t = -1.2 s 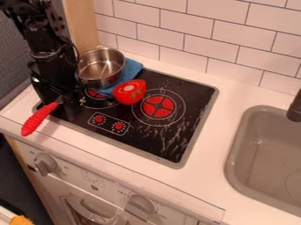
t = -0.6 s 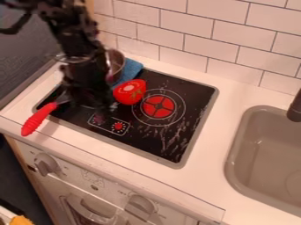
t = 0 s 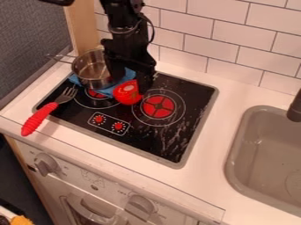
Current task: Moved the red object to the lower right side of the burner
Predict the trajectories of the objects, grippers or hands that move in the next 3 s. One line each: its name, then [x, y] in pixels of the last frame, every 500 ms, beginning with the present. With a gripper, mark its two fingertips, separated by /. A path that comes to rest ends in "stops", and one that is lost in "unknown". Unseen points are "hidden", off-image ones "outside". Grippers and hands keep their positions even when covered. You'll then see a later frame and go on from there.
red toy tomato half: [130, 92] [130, 93] [133, 96] [138, 116] [146, 138] [157, 140] [166, 144]
black robot gripper: [118, 81]/[143, 93] [118, 86]/[142, 99] [119, 98]/[142, 112] [124, 115]/[147, 135] [134, 136]/[155, 158] [145, 138]/[165, 161] [145, 133]/[169, 154]

